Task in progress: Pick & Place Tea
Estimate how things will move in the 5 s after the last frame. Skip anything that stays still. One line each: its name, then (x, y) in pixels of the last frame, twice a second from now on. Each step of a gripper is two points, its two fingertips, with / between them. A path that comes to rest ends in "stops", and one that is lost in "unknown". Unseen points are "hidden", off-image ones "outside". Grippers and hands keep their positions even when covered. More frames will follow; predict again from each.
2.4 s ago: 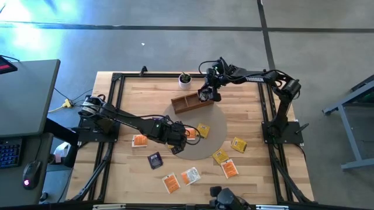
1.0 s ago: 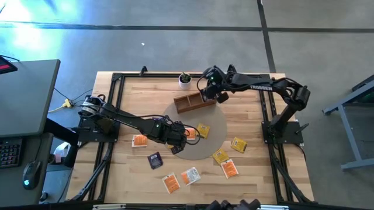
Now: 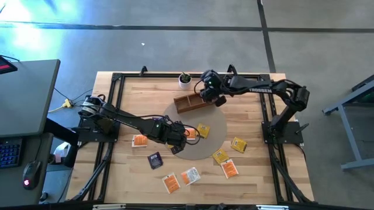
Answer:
robot's left gripper: (176, 131)/(178, 135) (166, 129)/(167, 133) (151, 135)/(152, 139) (157, 169)/(158, 173) (159, 163)/(159, 167) (155, 168)/(155, 172) (150, 166)/(151, 169) (151, 165)/(152, 169) (150, 165)/(150, 169) (143, 159)/(143, 163) (156, 159)/(157, 163)
robot's right gripper: (207, 91)/(205, 88) (203, 95)/(203, 90) (206, 131)/(205, 126) (206, 137)/(206, 133) (205, 134)/(204, 129) (205, 134)/(204, 129) (205, 134)/(204, 129) (205, 134)/(204, 129) (205, 134)/(204, 129) (204, 135)/(203, 130) (188, 148)/(186, 143)

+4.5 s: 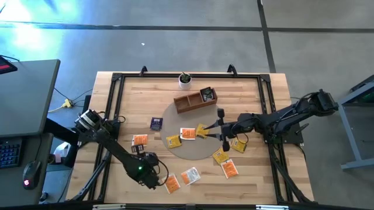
robot's left gripper: (143, 159)/(143, 163) (156, 159)/(157, 163) (167, 156)/(167, 160) (169, 153)/(170, 157) (171, 152)/(172, 156) (172, 152)/(173, 156) (177, 153)/(177, 156) (179, 150)/(180, 154) (172, 147)/(173, 151) stops
robot's right gripper: (204, 135)/(203, 130) (188, 148)/(186, 143) (184, 151)/(182, 147) (183, 155)/(180, 152) (183, 151)/(180, 149) (185, 151)/(182, 149) (184, 152)/(181, 150) (185, 148)/(185, 148) (185, 147)/(185, 147) (187, 149)/(187, 149) (189, 153)/(188, 152)

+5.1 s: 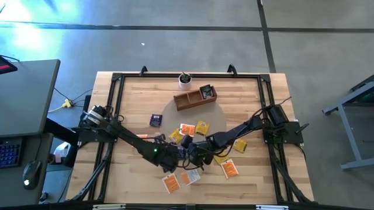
dark purple tea bag: (180, 153) hidden hidden hidden hidden hidden hidden (209, 89) (207, 88) hidden hidden
robot's left gripper: (170, 149)/(170, 152) (173, 151)/(173, 151) (175, 152)/(175, 152) (175, 152)/(175, 152) (175, 151)/(176, 151) (176, 151)/(176, 151) (176, 151)/(176, 151) (179, 152)/(179, 152) (178, 153)/(178, 153) (180, 152)/(180, 152) (193, 141)/(193, 141)
robot's right gripper: (189, 153)/(187, 152) (187, 154)/(184, 151) (184, 150)/(182, 148) (186, 148)/(185, 148) (196, 142)/(196, 142) (208, 106)/(208, 105) (211, 89)/(211, 89) (211, 93)/(211, 93) (210, 90)/(210, 88) (210, 90)/(210, 87) (203, 96)/(204, 93)

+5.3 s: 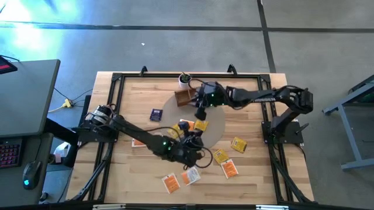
robot's left gripper: (203, 131)/(203, 131) (205, 134)/(205, 134) (202, 128)/(202, 128) (196, 130)/(196, 130) (172, 128)/(172, 128) (147, 125)/(147, 125) (143, 120)/(143, 120) (154, 115)/(155, 118) (153, 115)/(155, 121) (155, 116)/(157, 122) (156, 123)/(156, 123)
robot's right gripper: (190, 104)/(191, 101) (185, 108)/(186, 105) (183, 113)/(184, 110) (184, 112)/(184, 109) (191, 112)/(191, 109) (210, 118)/(210, 115) (210, 125)/(210, 121) (208, 128)/(208, 124) (207, 130)/(207, 126) stops

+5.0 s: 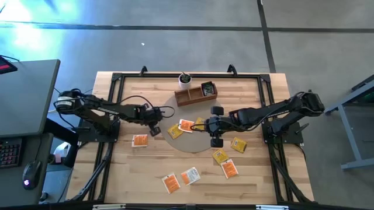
purple tea bag: hidden (168, 123) hidden hidden hidden (179, 130) (181, 130) (183, 128) (187, 126) (190, 123) (197, 109)
yellow tea bag: (201, 124) (204, 124) (205, 124) hidden hidden hidden (206, 123) (207, 122) stops
orange tea bag: (186, 125) (191, 127) (191, 127) hidden hidden hidden hidden (194, 125) hidden hidden hidden
yellow tea bag: (175, 131) (180, 134) (181, 134) (181, 134) (181, 135) (182, 136) (183, 135) (183, 134) stops
robot's left gripper: (156, 123)/(156, 123) (168, 130)/(168, 130) (174, 132)/(174, 132) (173, 132)/(173, 132) (173, 131)/(173, 131) (173, 131)/(173, 131) (173, 128)/(173, 128) (175, 129)/(175, 129) (176, 130)/(176, 130) (174, 121)/(174, 121) (172, 115)/(172, 115)
robot's right gripper: (206, 131)/(206, 127) (206, 130)/(206, 127) (195, 131)/(194, 127) (180, 129)/(180, 125) (178, 131)/(178, 127) (180, 127)/(180, 127) (185, 139)/(183, 135) (185, 131)/(183, 127) (184, 128)/(184, 127) (190, 125)/(190, 125) (203, 94)/(203, 94)

